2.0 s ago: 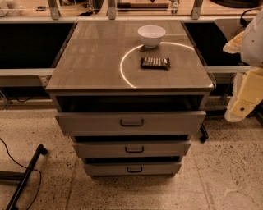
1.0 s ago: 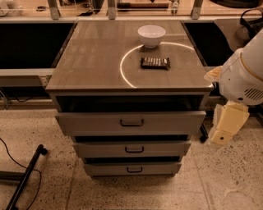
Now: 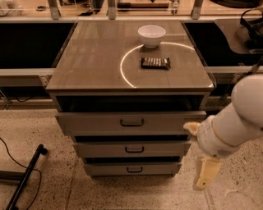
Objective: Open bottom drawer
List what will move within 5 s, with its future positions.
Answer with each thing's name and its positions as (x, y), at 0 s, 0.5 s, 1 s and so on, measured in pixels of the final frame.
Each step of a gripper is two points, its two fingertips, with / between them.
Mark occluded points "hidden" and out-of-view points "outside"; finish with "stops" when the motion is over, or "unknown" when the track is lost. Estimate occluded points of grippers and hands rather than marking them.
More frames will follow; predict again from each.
robot gripper with yellow fingers: (185, 126)/(198, 188) (180, 132)/(193, 191) (176, 137)/(189, 195) (170, 144)/(182, 198) (163, 151)/(174, 201) (159, 155)/(169, 202) (158, 157)/(168, 203) (155, 162)/(166, 205) (153, 166)/(163, 206) (153, 166)/(162, 205) (152, 167)/(161, 204)

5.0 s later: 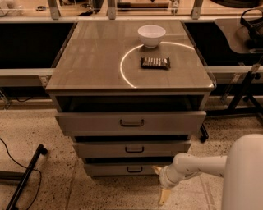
gray drawer with black handle: (132, 167) (132, 167) (132, 167) (132, 167) (132, 167) (132, 167) (132, 167) (132, 171) (133, 177) (133, 181) (133, 181)
robot gripper with yellow fingers: (152, 167)/(161, 204) (154, 165)/(162, 202) (155, 163)/(162, 198) (155, 161)/(161, 194) (155, 158)/(159, 191) (155, 158)/(158, 190) (155, 159)/(156, 189) (154, 168)/(154, 188) (152, 181)/(153, 194) (150, 190)/(151, 198) (150, 190)/(151, 199)

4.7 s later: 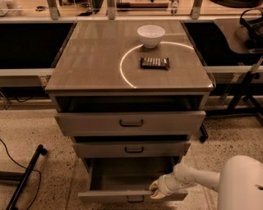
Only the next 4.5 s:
robot gripper with yellow fingers: (150, 189)/(151, 197) (150, 191)/(151, 199) (150, 193)/(151, 201) (150, 194)/(151, 203) (150, 196)/(151, 205) (150, 197)/(152, 206) (150, 197)/(151, 206) (150, 198)/(151, 206) (150, 190)/(157, 208) (151, 182)/(162, 208)

